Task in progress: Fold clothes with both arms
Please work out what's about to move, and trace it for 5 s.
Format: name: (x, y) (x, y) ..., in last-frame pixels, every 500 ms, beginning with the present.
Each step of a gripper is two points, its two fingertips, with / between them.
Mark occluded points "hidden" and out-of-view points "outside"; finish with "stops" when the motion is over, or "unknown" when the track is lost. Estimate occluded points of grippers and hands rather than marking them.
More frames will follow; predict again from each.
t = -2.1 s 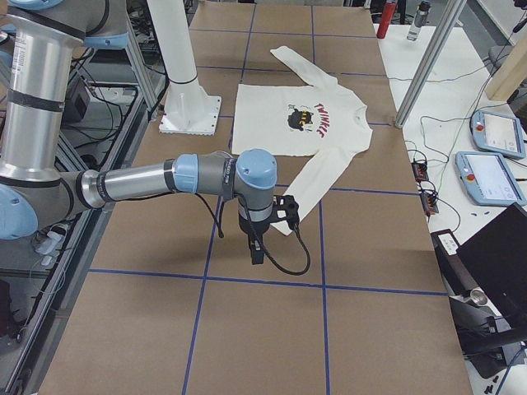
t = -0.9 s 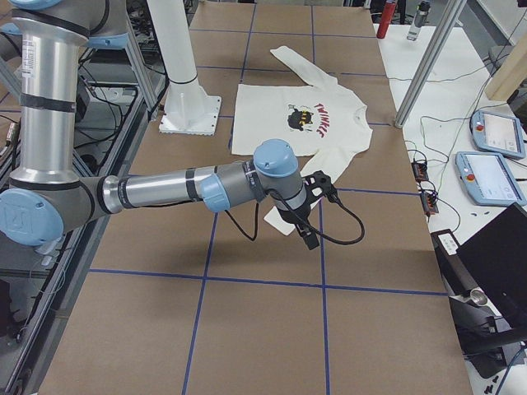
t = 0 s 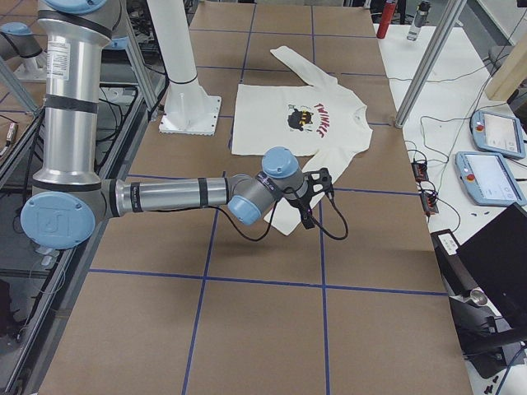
robot's right gripper: (306, 200)/(312, 224) (294, 214)/(297, 232) (284, 223)/(286, 235) (285, 225)/(287, 236) (286, 225)/(288, 235) (286, 227)/(287, 236) (285, 228)/(287, 237) (286, 230)/(287, 237) (290, 229)/(290, 230) (295, 210)/(295, 210) (308, 162)/(308, 163)

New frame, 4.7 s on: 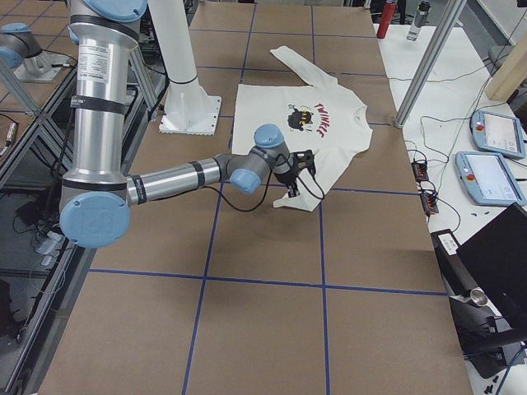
robot's left gripper: outside outside outside outside outside outside outside outside (300, 16)/(292, 23) (286, 31)/(278, 38) (280, 40)/(272, 47)
robot's right gripper: (298, 192)/(298, 192) (316, 145)/(316, 145) (336, 106)/(336, 107) (346, 82)/(346, 83) (332, 75)/(332, 75) (328, 68)/(327, 72) (331, 57)/(329, 67) (345, 58)/(345, 70) (345, 91)/(352, 105) (324, 125)/(334, 140) (317, 131)/(327, 147)

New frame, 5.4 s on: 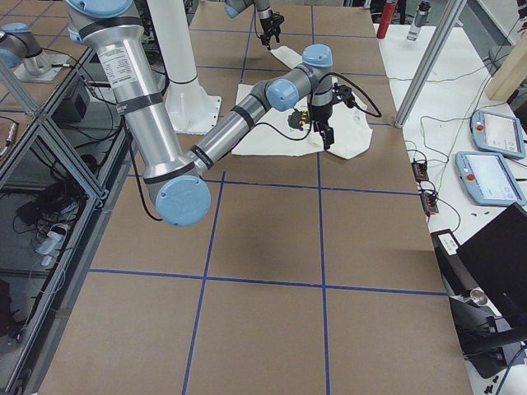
robot's left gripper: (278, 44)/(269, 51) (277, 46)/(269, 53) (276, 48)/(268, 54) (275, 50)/(271, 54) (283, 48)/(283, 48) (310, 41)/(310, 41) (335, 46)/(335, 46) (347, 75)/(347, 75) (331, 108)/(331, 108) (323, 121)/(323, 121) (322, 120)/(319, 125)

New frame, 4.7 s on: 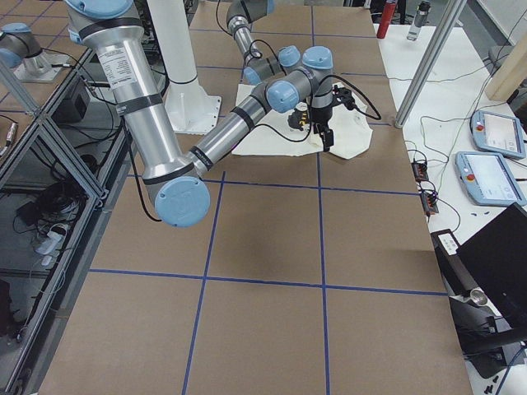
robot's left gripper: (322, 123)/(322, 123) (322, 115)/(317, 122) (309, 87)/(303, 96) (286, 67)/(280, 73) (263, 72)/(261, 76) (247, 80)/(248, 83) (245, 82)/(246, 86) (243, 84)/(244, 87) stops
robot's right gripper: (317, 134)/(326, 150) (316, 133)/(326, 149) (308, 124)/(311, 142) (269, 120)/(266, 138) (248, 117)/(241, 134) stops

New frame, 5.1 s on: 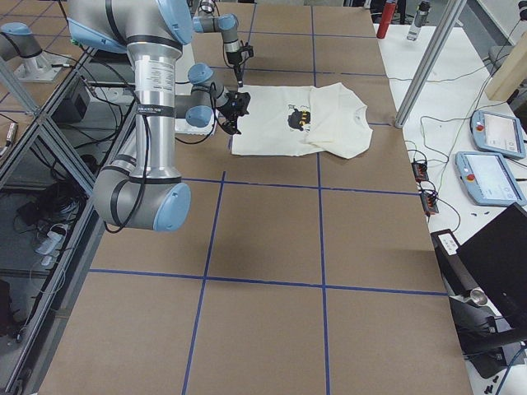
white long-sleeve printed shirt: (300, 121) (300, 121) (300, 120) (300, 120) (300, 120) (300, 120) (300, 120) (300, 120) (299, 118) (298, 115) (289, 112)
robot's left gripper: (241, 86)/(241, 88) (241, 87)/(241, 87) (241, 86)/(241, 86) (243, 83)/(243, 83) (246, 82)/(246, 82) (246, 80)/(246, 81) (246, 80)/(246, 80) (246, 80)/(246, 80) (246, 79)/(246, 79) (245, 75)/(245, 76) (230, 46)/(230, 46)
robot's right gripper: (247, 115)/(240, 133) (247, 116)/(240, 134) (246, 124)/(238, 140) (238, 139)/(231, 152) (238, 145)/(232, 154) (238, 146)/(233, 155) (237, 148)/(232, 156) (236, 149)/(232, 155) (234, 153)/(234, 153) (236, 141)/(235, 141) (224, 112)/(224, 112)

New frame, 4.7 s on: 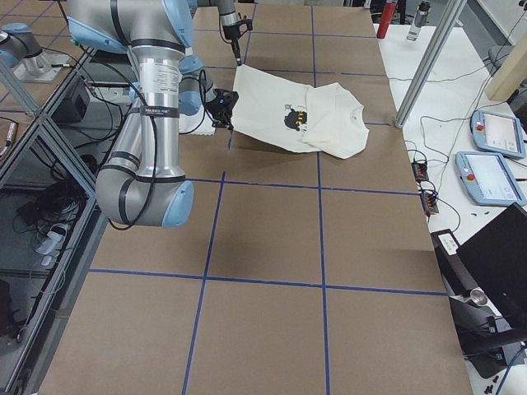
white long-sleeve printed shirt: (298, 114) (284, 111) (287, 112) (294, 114) (298, 116) stops
robot's left gripper: (240, 66)/(240, 66) (228, 38)/(228, 38) (256, 33)/(256, 33) (290, 38)/(290, 39) (308, 55)/(308, 56) (319, 70)/(319, 71) (320, 75)/(320, 76) (314, 66)/(312, 73) (289, 64)/(287, 71) (277, 77)/(277, 81) (271, 83)/(271, 86)
robot's right gripper: (232, 130)/(232, 130) (225, 105)/(225, 105) (250, 96)/(250, 96) (289, 105)/(289, 106) (320, 124)/(320, 124) (333, 136)/(333, 136) (331, 140)/(330, 141) (332, 130)/(330, 140) (331, 125)/(329, 140) stops

